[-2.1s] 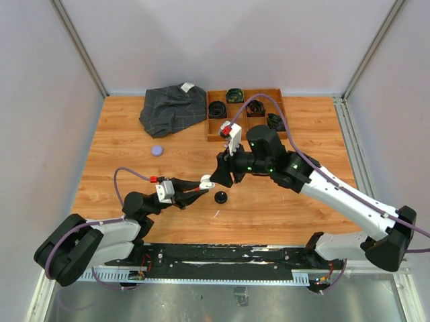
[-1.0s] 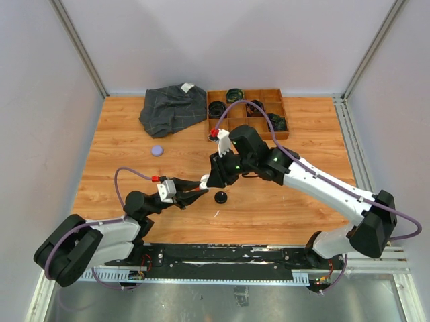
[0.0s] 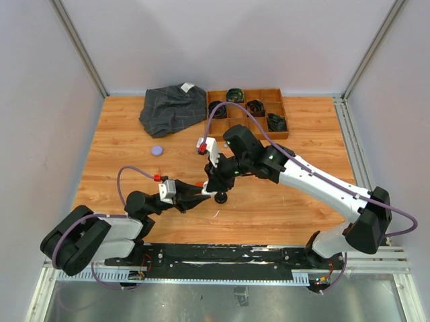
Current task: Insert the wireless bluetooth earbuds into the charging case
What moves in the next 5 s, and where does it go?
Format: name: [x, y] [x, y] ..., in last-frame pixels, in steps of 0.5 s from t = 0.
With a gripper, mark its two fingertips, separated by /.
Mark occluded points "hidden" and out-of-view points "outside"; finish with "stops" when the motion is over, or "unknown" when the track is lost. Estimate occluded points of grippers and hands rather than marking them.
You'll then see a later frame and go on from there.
white charging case: [209, 190] [210, 191] [204, 179] stops
robot's left gripper: [209, 190]/[210, 195] [210, 192]/[211, 197] [204, 179]/[206, 184] [202, 177]/[205, 182] [203, 179]/[205, 183] stops
robot's right gripper: [206, 190]/[207, 186] [207, 190]/[208, 183] [226, 169]/[233, 160] [260, 159]/[269, 156] [270, 161]/[278, 161] [267, 165]/[274, 164] [271, 172]/[278, 172] [276, 163]/[284, 162] [276, 166]/[284, 166] [277, 169]/[283, 168] [278, 170]/[282, 170]

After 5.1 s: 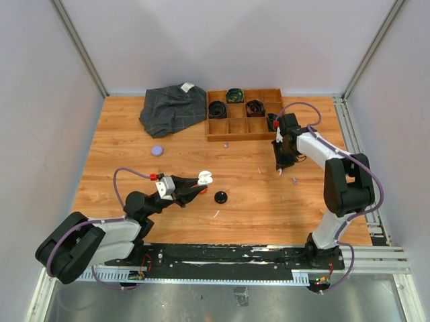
white charging case: [205, 178] [204, 174] [206, 172] [210, 172] [212, 173] [210, 172] [210, 171] [210, 171] [211, 171] [212, 172] [213, 175]
white earbud: [279, 171] [259, 158] [243, 157] [229, 161] [217, 171] [214, 171] [213, 170] [213, 171] [214, 173] [214, 174] [215, 177]
robot's left gripper: [204, 180]/[206, 185] [202, 176]/[204, 181] [206, 173]/[208, 178] [210, 174]/[212, 179] stops
robot's right gripper: [277, 169]/[280, 168] [257, 149]/[260, 147] [239, 154]/[241, 151] [227, 163]/[229, 160] [217, 170]/[218, 167] [212, 172]/[213, 168] [211, 173]/[212, 169] [210, 178]/[211, 172] [216, 181]/[221, 166] [215, 179]/[222, 162] [219, 175]/[228, 159]

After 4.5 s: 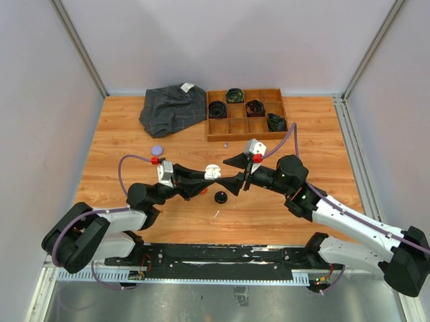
white charging case: [212, 172] [213, 175] [214, 177] [215, 178] [215, 175] [209, 177] [203, 191] [206, 200] stops
robot's left gripper: [213, 175]/[214, 179] [212, 175]/[213, 180] [213, 180]/[214, 185] [215, 182]/[215, 188] [217, 174]/[218, 178] [208, 178]/[211, 180] [200, 197]/[203, 196] [204, 205]/[210, 203] [193, 201]/[210, 195] [162, 180]/[182, 172] [146, 159]/[166, 152]
robot's right gripper: [215, 179]/[222, 162] [219, 175]/[229, 159] [219, 185]/[226, 164] [215, 197]/[217, 173] [215, 196]/[217, 172] [220, 180]/[231, 160] [230, 177]/[245, 162] [233, 173]/[250, 159] [233, 173]/[251, 159] stops

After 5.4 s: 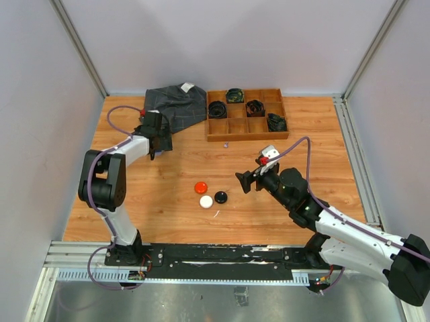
purple charging case: [157, 150] [157, 150] [158, 151] [159, 151] [161, 152] [165, 154] hidden [204, 162] [214, 167] [219, 170] [221, 171]
robot's left gripper: [146, 149]/[166, 147] [145, 143]/[163, 144] [151, 149]/[165, 150] [154, 150]/[166, 150] [156, 152]/[169, 153] [161, 155]/[171, 155] [179, 166]/[189, 167] [199, 160]/[209, 166] [214, 165]/[222, 175] [217, 165]/[225, 177] [217, 166]/[225, 178]
robot's right gripper: [236, 173]/[255, 160] [235, 173]/[254, 159] [235, 173]/[254, 159] [235, 173]/[254, 160] [235, 173]/[254, 160] [235, 174]/[254, 160] [232, 173]/[250, 160] [231, 170]/[247, 157] [226, 171]/[238, 159] [217, 174]/[224, 166] [219, 174]/[222, 170]

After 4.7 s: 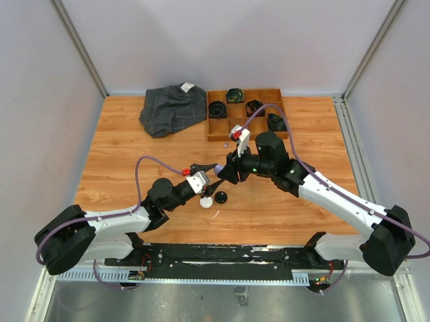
purple charging case: [220, 170] [221, 171] [223, 176] [224, 182] [223, 185] [223, 187] [223, 186] [222, 184] [222, 182] [222, 181] [210, 176]
robot's left gripper: [218, 166]/[226, 178] [216, 167]/[223, 180] [212, 172]/[220, 190] [218, 179]/[219, 195] [223, 184]/[222, 194] [223, 186]/[222, 192] [223, 186]/[222, 193] [222, 185]/[222, 190] [221, 184]/[221, 189] [221, 186]/[221, 190] [207, 176]/[209, 179]
robot's right gripper: [218, 174]/[223, 168] [219, 174]/[222, 171] [224, 175]/[226, 170] [226, 185]/[227, 180] [226, 188]/[226, 183] [226, 190]/[226, 184] [225, 190]/[225, 184] [225, 188]/[225, 182] [226, 183]/[227, 174] [226, 176]/[229, 165] [244, 166]/[254, 157]

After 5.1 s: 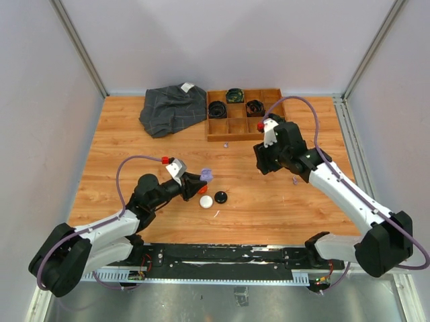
purple earbud: [294, 180] [294, 180] [294, 180] [282, 180] [278, 178] [279, 178] [278, 178] [266, 173] [248, 162] [232, 156] [221, 162]
robot's right gripper: [257, 166]/[268, 160] [284, 169]/[296, 169] [287, 178]/[299, 179] [274, 181]/[284, 181] [270, 174]/[281, 173] [275, 177]/[282, 177] [276, 177]/[279, 177] [265, 170]/[268, 170] [247, 157]/[249, 156] [230, 158]/[232, 157] [214, 169]/[215, 166]

